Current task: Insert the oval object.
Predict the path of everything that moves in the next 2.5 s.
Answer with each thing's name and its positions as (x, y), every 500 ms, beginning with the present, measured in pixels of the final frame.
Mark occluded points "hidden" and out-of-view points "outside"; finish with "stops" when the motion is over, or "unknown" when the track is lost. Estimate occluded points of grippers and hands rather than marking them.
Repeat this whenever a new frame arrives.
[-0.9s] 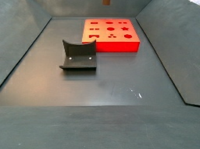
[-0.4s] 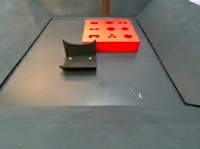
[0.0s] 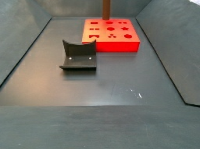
brown oval peg: (106, 10) (107, 11) (111, 12) (109, 12) stops

